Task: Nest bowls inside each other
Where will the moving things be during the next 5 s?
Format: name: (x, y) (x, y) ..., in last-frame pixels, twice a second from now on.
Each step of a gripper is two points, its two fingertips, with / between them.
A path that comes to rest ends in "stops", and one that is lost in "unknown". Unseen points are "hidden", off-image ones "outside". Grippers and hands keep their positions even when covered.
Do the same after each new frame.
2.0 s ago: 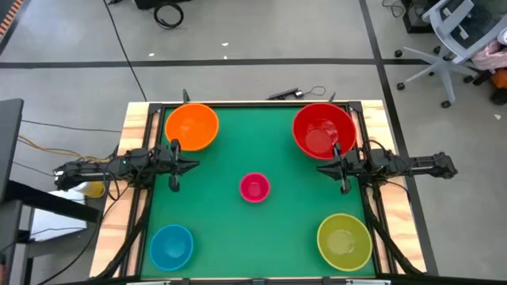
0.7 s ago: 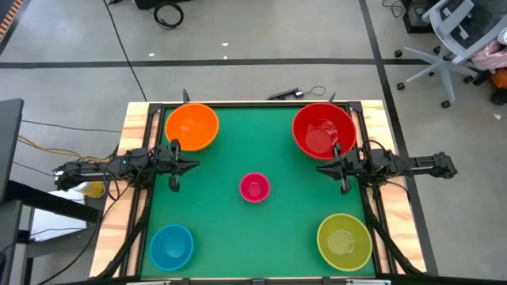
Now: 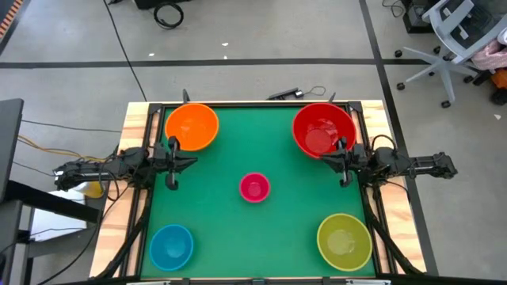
robot's left gripper: (197, 159)/(197, 160) (194, 151)/(194, 152) (198, 137)/(200, 148) (207, 137)/(210, 149) (208, 134)/(212, 146) (203, 120)/(209, 131) (206, 128)/(211, 140) (206, 133)/(210, 145) stops
robot's right gripper: (320, 156)/(320, 154) (329, 129)/(330, 127) (320, 122)/(327, 114) (296, 126)/(305, 116) (274, 119)/(281, 107) (252, 126)/(257, 113) (234, 134)/(235, 119) (214, 147)/(213, 133) (206, 149)/(205, 135) (207, 149)/(206, 137) (213, 149)/(212, 143)

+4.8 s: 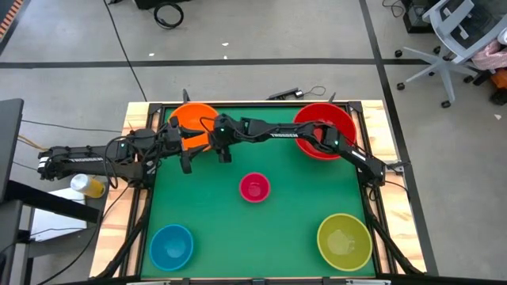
orange bowl: (194, 127) (209, 120) (220, 117) (230, 119) (245, 117) (278, 102) (315, 107) (328, 122) (326, 129) stops
robot's left gripper: (205, 133)/(208, 145) (205, 133)/(208, 145) (204, 131)/(208, 143) (204, 131)/(208, 143) (204, 129)/(208, 141) (208, 131)/(213, 142) (212, 129)/(217, 141) (214, 129)/(218, 141) stops
robot's right gripper: (210, 149)/(209, 141) (218, 147)/(218, 143) (226, 144)/(226, 143) (238, 151)/(238, 150) (255, 143)/(255, 142) (282, 131)/(282, 129) (312, 137)/(312, 136) (317, 147)/(318, 146) (314, 151)/(315, 150) (313, 150)/(317, 143) (314, 146)/(320, 139)

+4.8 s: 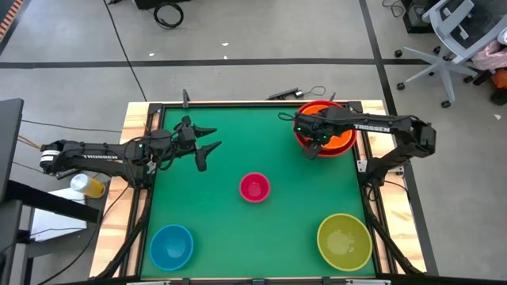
yellow-green bowl: (345, 242) (345, 242) (345, 242) (345, 242) (345, 242) (345, 242) (345, 241) (345, 240) (344, 239) (341, 242) (334, 232)
robot's left gripper: (217, 130)/(221, 141) (217, 129)/(221, 140) (228, 138)/(230, 150) (232, 138)/(235, 151) (231, 132)/(234, 145) stops
robot's right gripper: (314, 146)/(319, 138) (316, 141)/(325, 134) (321, 160)/(327, 151) (331, 200)/(334, 190) (342, 217)/(346, 203) (344, 223)/(347, 209) (345, 225)/(346, 212) (343, 217)/(345, 206) (342, 216)/(343, 211) (341, 217)/(341, 216) (337, 217)/(337, 216)

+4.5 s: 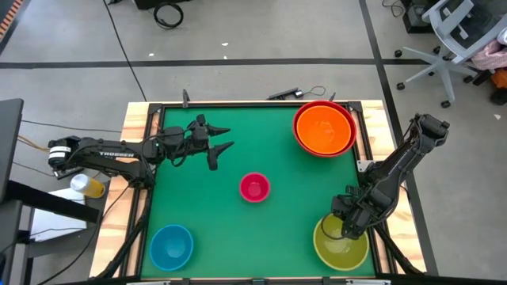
yellow-green bowl: (341, 242) (334, 232) (327, 223) (320, 213) (311, 173) (313, 140) (316, 129) (318, 131) (320, 134) stops
robot's right gripper: (341, 217)/(341, 216) (337, 217)/(337, 216) (332, 205)/(332, 204) (327, 193)/(327, 192) (322, 159)/(323, 158) (329, 129)/(330, 128) (345, 112)/(347, 112) (340, 124)/(341, 123) (336, 129)/(338, 128) (337, 125)/(344, 122) (320, 122)/(325, 116)

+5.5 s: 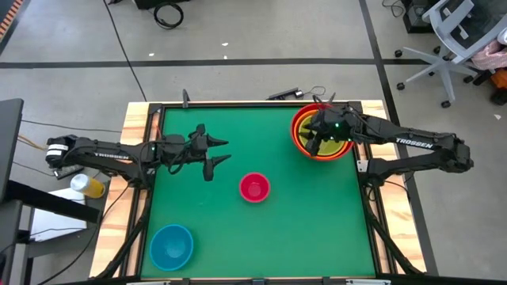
blue bowl: (171, 247) (171, 247) (171, 247) (171, 247) (171, 247) (171, 247) (171, 247) (173, 244) (179, 237) (185, 229) (195, 212)
robot's left gripper: (229, 143)/(231, 155) (227, 161)/(228, 174) (220, 184)/(219, 198) (200, 193)/(200, 206) (186, 204)/(186, 216) (170, 219)/(170, 231) (159, 225)/(161, 236) (165, 225)/(167, 232) (169, 230)/(169, 231) (178, 221)/(178, 222) (185, 196)/(185, 196)
robot's right gripper: (298, 134)/(302, 128) (286, 151)/(288, 143) (263, 175)/(263, 166) (236, 198)/(236, 189) (211, 211)/(211, 202) (210, 208)/(210, 199) (211, 206)/(211, 198) (211, 206)/(212, 197) (216, 208)/(215, 199) (223, 214)/(220, 206) (230, 208)/(226, 201)

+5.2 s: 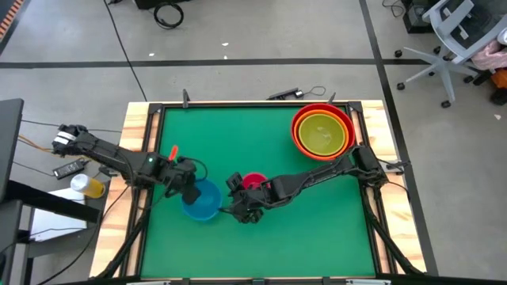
blue bowl: (201, 199) (213, 187) (219, 180) (223, 179) (233, 174) (255, 154) (287, 141) (320, 128) (326, 128) (325, 131) (325, 133)
robot's left gripper: (192, 186)/(192, 187) (202, 176)/(203, 176) (207, 170)/(207, 171) (211, 170)/(211, 170) (216, 166)/(218, 170) (224, 141)/(229, 155) (226, 150)/(231, 165) stops
robot's right gripper: (233, 204)/(228, 197) (238, 199)/(233, 193) (236, 192)/(231, 187) (238, 189)/(235, 186) (247, 189)/(247, 188) (260, 170)/(259, 169) (300, 141)/(300, 140) (314, 136)/(314, 135) (311, 141)/(312, 141) (309, 145)/(311, 143) (307, 138)/(314, 133)

